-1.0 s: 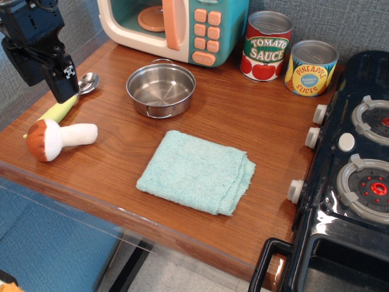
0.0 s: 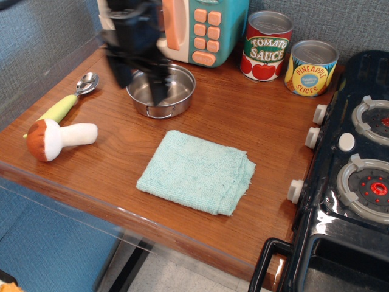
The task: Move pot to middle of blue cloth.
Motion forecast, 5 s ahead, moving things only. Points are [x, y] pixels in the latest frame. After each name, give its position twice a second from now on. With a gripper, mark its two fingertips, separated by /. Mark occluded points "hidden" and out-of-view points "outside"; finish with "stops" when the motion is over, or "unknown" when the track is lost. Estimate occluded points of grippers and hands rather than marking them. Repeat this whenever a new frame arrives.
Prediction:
small steel pot: [161, 90] [164, 91] [167, 92] [169, 93] [171, 94] [173, 97] [186, 106] [195, 135] [185, 150] [186, 158] [191, 169]
black robot gripper: [123, 86]/[158, 102] [156, 93]/[190, 109] [189, 100]/[222, 115] [191, 103]/[216, 116] [192, 104]/[205, 113] [191, 101]/[201, 109] [200, 108]/[209, 118] [209, 141]/[218, 154] [199, 158]/[206, 172] [196, 164]/[206, 179] [196, 163]/[216, 186]

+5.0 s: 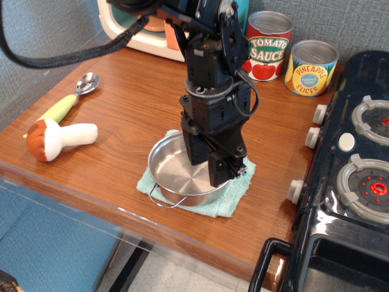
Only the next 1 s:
black robot gripper: [196, 163]/[216, 186] [186, 144]/[218, 172] [169, 127]/[209, 153]

